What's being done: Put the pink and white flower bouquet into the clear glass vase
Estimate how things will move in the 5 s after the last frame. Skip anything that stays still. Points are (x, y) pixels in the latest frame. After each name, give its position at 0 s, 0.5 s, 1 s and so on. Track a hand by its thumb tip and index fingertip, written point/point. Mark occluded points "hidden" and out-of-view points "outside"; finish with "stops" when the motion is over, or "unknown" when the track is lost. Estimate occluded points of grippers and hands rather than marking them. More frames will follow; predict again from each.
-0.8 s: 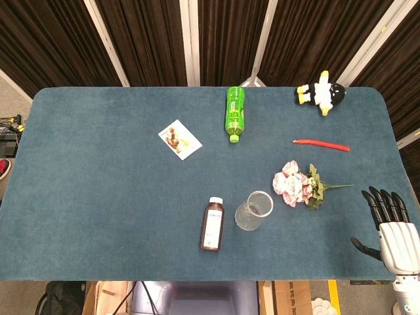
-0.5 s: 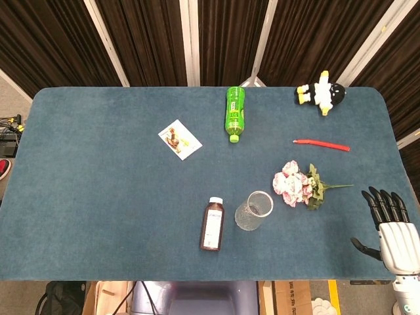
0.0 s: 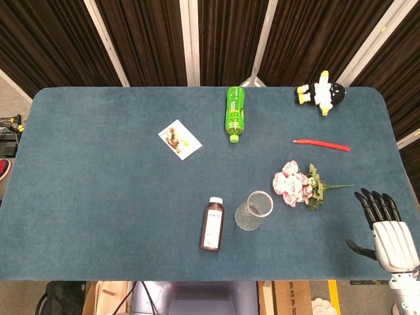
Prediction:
pink and white flower bouquet: (303, 185) (303, 185) (303, 185) (303, 185) (302, 185) (302, 184) (302, 177) (290, 153) (277, 112) (264, 101) (261, 110)
right five-fingered robot hand: (347, 241)/(356, 193) (342, 238)/(347, 190) (323, 220)/(324, 177) (305, 205)/(302, 165) (293, 202)/(288, 162) (288, 197)/(282, 162) (283, 183)/(279, 155) (270, 152)/(273, 124) (263, 100)/(275, 74) (252, 82)/(265, 54) (248, 93)/(260, 60)

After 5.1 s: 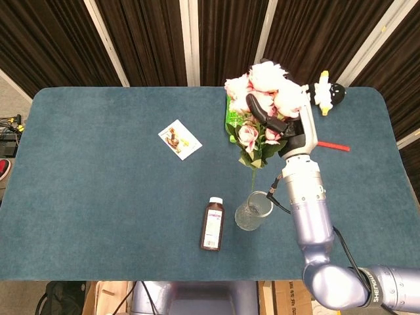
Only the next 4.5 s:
pink and white flower bouquet: (262, 112) (267, 127) (272, 138) (272, 150) (265, 160) (276, 169) (282, 184) (276, 195) (280, 196) (280, 196)
right five-fingered robot hand: (249, 95)/(261, 62) (257, 114)/(258, 85) (263, 125)/(262, 98) (264, 138)/(261, 114) (261, 153)/(258, 126) (277, 165)/(271, 136) (287, 182)/(279, 151) (282, 205)/(274, 162) (324, 210)/(327, 158) (354, 209)/(371, 149)

